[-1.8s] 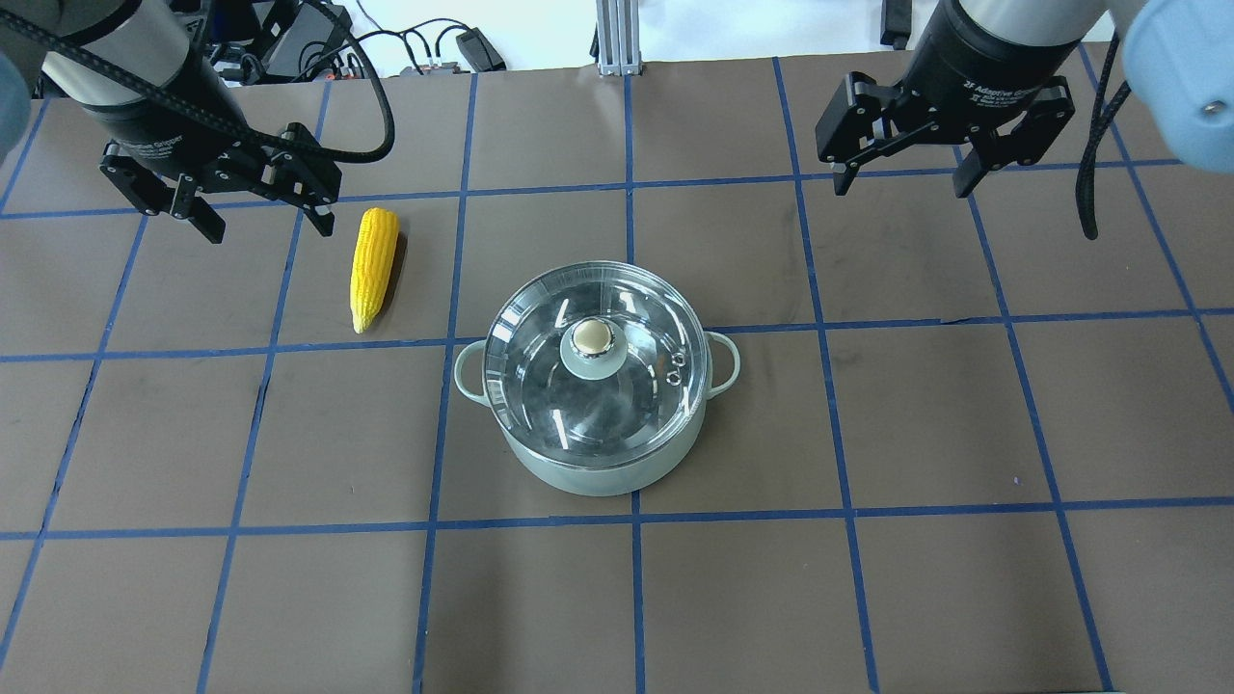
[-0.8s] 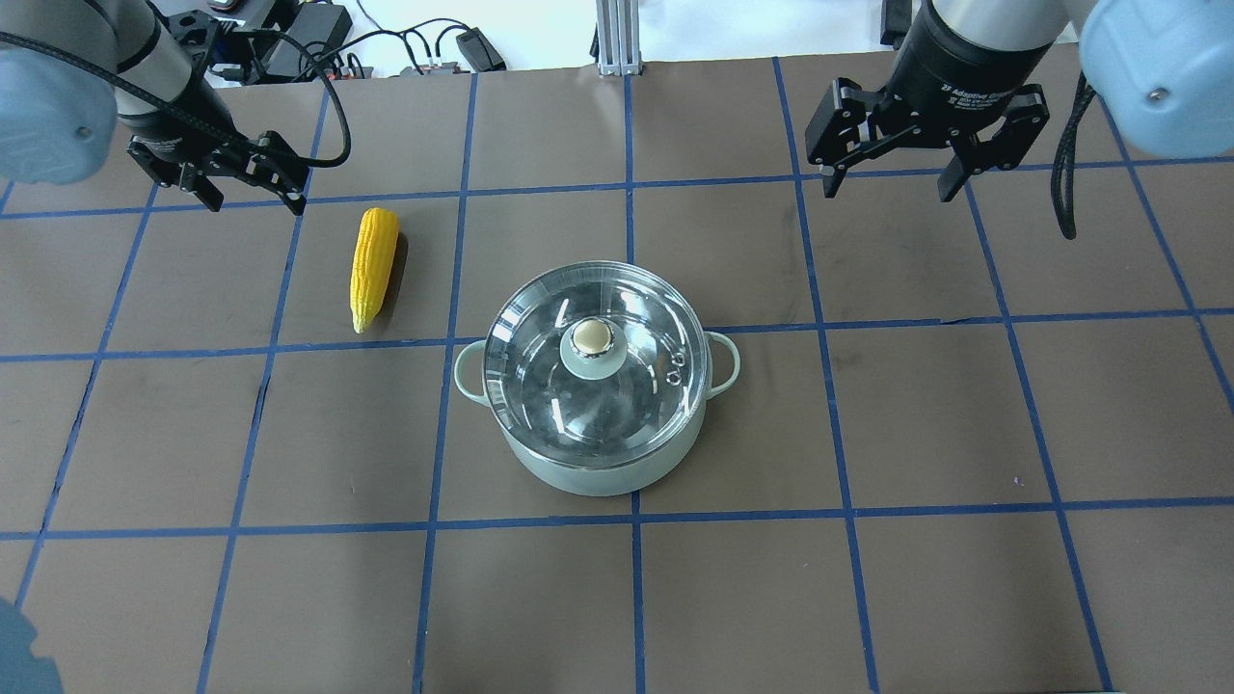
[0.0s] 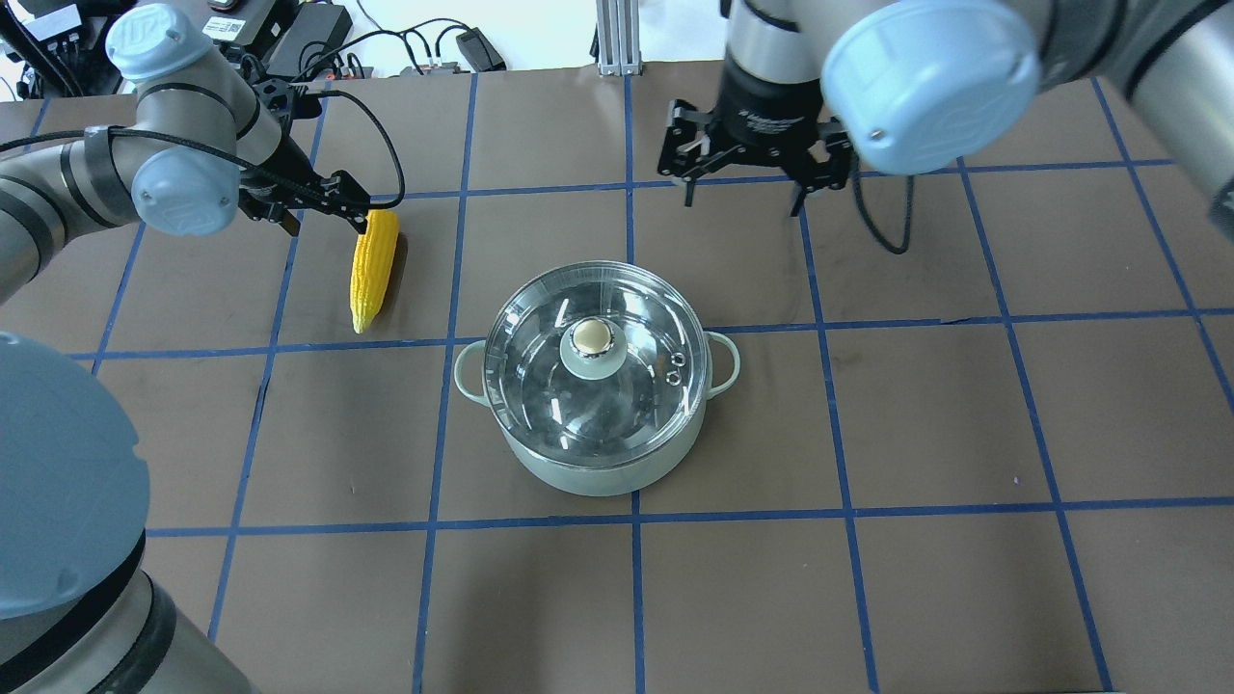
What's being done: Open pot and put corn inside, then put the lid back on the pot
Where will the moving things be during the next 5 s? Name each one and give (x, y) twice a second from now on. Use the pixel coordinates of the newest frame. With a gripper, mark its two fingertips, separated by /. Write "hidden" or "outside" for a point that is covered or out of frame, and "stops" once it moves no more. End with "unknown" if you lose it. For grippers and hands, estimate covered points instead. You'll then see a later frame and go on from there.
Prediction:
yellow corn cob: (374, 268) (374, 268) (374, 268) (374, 268) (372, 266) (353, 256) (329, 249) (303, 248) (277, 251) (258, 254) (332, 273)
glass pot lid with knob: (596, 362) (596, 362) (596, 362) (597, 363) (598, 364) (598, 364) (598, 364) (597, 364) (596, 363) (602, 360) (699, 324)
robot's left gripper: (300, 229)/(362, 227) (323, 248)/(381, 243) (335, 255)/(392, 249) (344, 262)/(396, 256) (365, 258)/(392, 253) (344, 250)/(374, 245) (325, 240)/(350, 236) (298, 241)/(325, 236) (262, 246)/(293, 242) stops
robot's right gripper: (699, 199)/(797, 210) (564, 261)/(651, 274) (551, 314)/(634, 324) (543, 339)/(623, 345) (560, 356)/(619, 359) (561, 352)/(616, 356) (561, 351)/(615, 355) (555, 346)/(621, 351) (562, 349)/(621, 351) (570, 348)/(615, 350) (626, 288)/(677, 291)

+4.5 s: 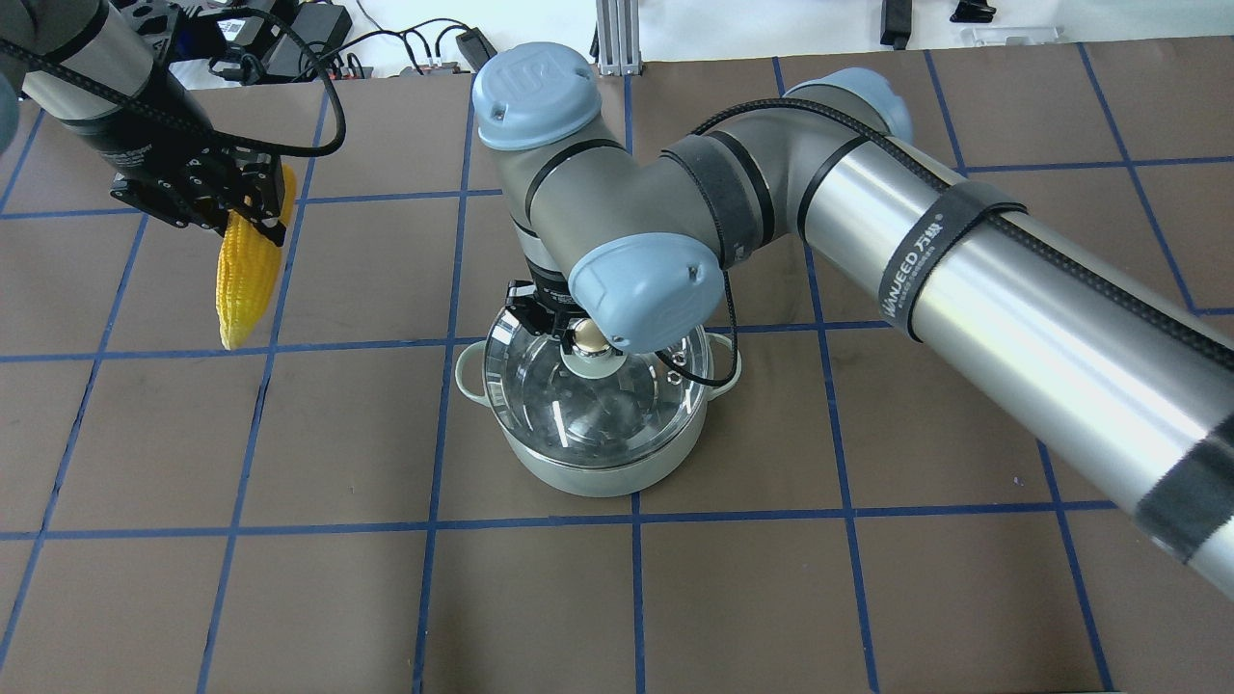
yellow corn cob: (253, 253) (326, 272) (400, 291) (476, 311) (562, 335) (596, 350) (603, 361) (609, 372) (606, 381) stops
glass pot lid with knob: (596, 362) (692, 326) (789, 291) (876, 259) (880, 261) (882, 262) (882, 262) (883, 262) (865, 269) (828, 281) (670, 320)
robot's left gripper: (249, 243)/(281, 239) (253, 244)/(285, 240) (362, 260)/(395, 256) (467, 289)/(500, 286) (567, 314)/(598, 313) (581, 342)/(610, 342) (580, 358)/(610, 359) (557, 338)/(634, 340) (485, 288)/(569, 286) (356, 217)/(448, 215) (270, 199)/(368, 193)
robot's right gripper: (569, 350)/(614, 351) (617, 291)/(668, 295) (779, 240)/(837, 242) (858, 237)/(917, 237) (861, 241)/(921, 242) (861, 242)/(921, 242) (861, 242)/(921, 242) (865, 241)/(924, 240) (870, 242)/(930, 240) (814, 257)/(873, 254) (642, 292)/(694, 289)

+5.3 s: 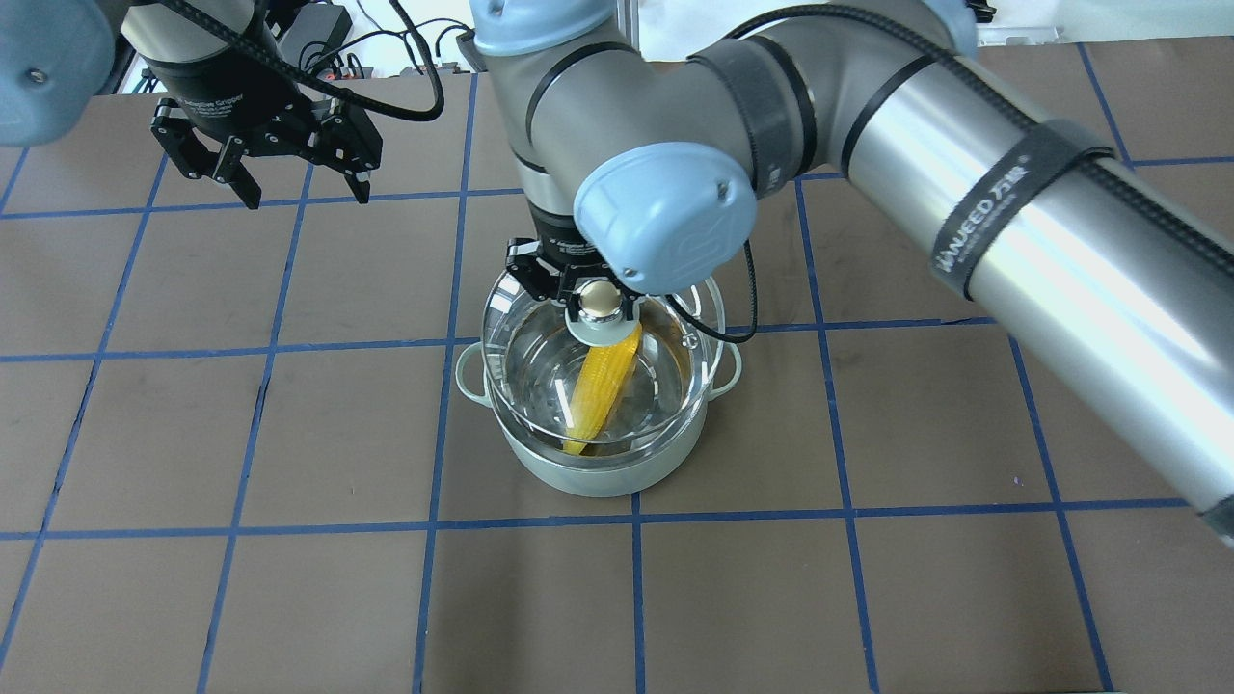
glass pot lid with knob: (604, 341) (581, 363) (589, 371) (593, 370) (594, 370) (594, 372) (593, 366) stops
robot's right gripper: (579, 314)/(628, 313) (543, 345)/(589, 344) (556, 358)/(601, 355) (560, 355)/(606, 353) (565, 351)/(611, 348) (566, 357)/(611, 354) (570, 350)/(615, 348) stops

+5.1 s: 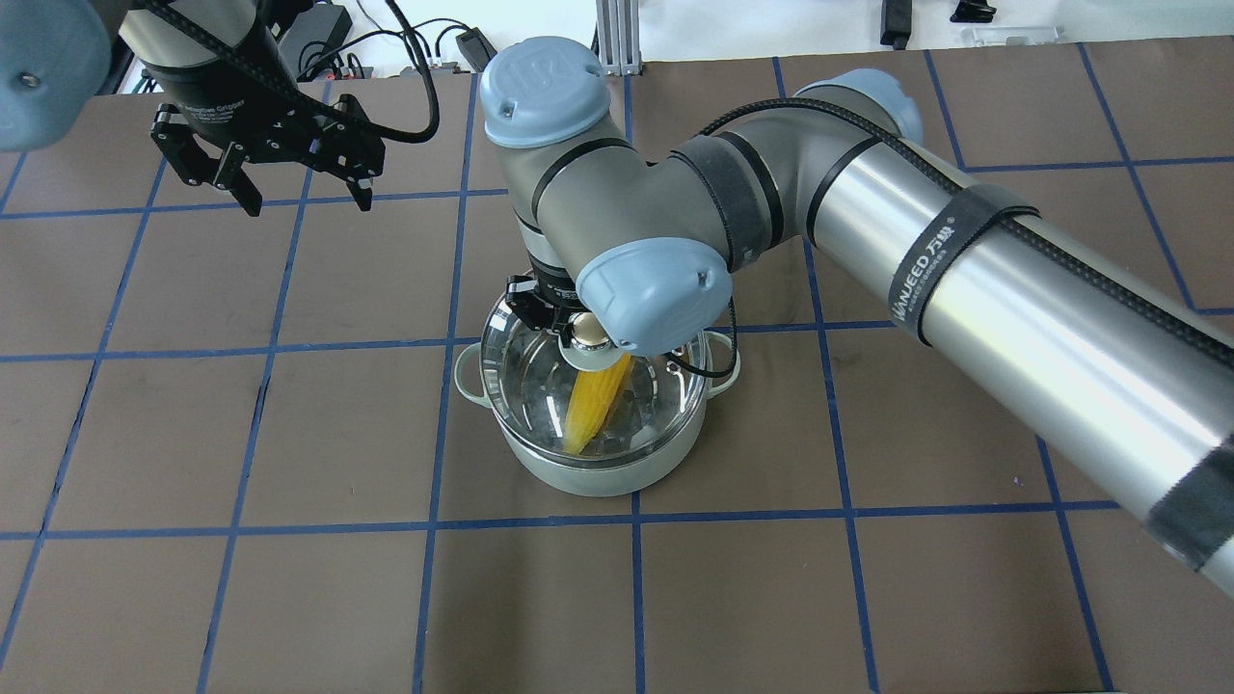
robot's right gripper: (568, 342)/(613, 342) (569, 345)/(615, 345) (571, 350)/(616, 350) (571, 352)/(615, 352) (566, 354)/(611, 355) (566, 351)/(612, 351) (556, 326)/(643, 327) (694, 253)/(792, 254) (873, 228)/(983, 227) (892, 214)/(1004, 216) (889, 204)/(1001, 210)

